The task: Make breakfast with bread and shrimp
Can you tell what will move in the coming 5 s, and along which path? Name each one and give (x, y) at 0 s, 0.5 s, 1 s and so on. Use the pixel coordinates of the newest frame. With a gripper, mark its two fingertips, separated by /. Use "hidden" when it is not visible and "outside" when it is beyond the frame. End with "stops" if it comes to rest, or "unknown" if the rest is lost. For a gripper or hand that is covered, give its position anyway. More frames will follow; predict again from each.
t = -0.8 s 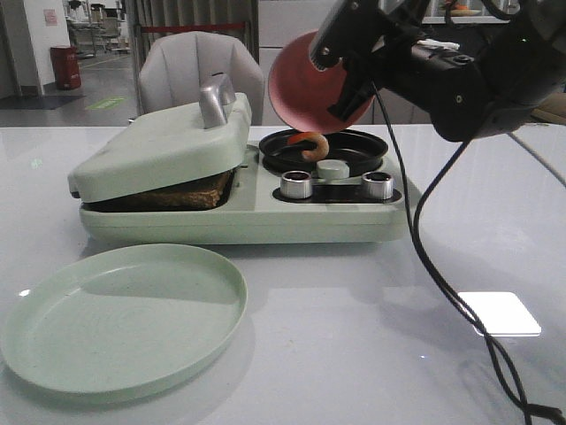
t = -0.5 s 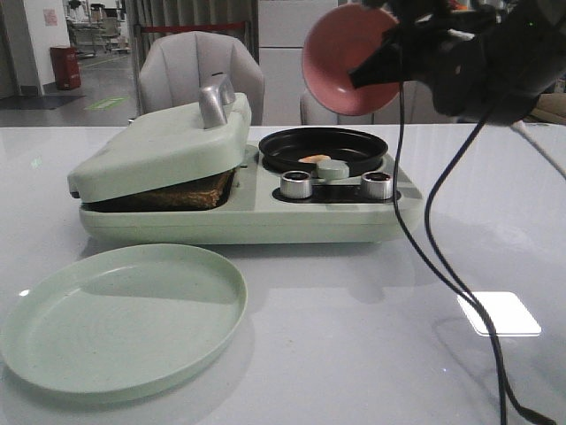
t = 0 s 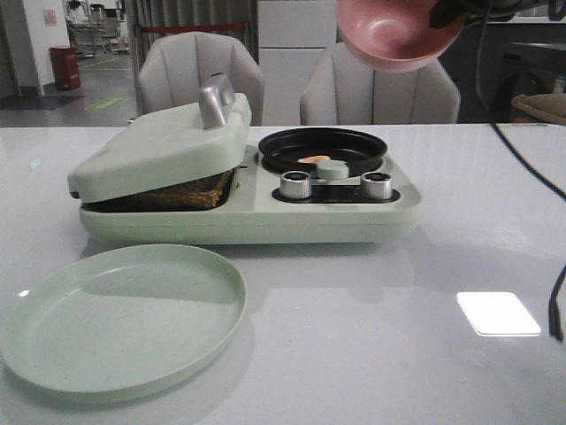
pink bowl: (401, 27) (492, 99) (499, 142) (503, 184) (507, 226) stops
robot's right gripper: (446, 18)/(462, 20) (535, 106)/(552, 110) (547, 227)/outside (555, 162)/outside outside outside outside stops

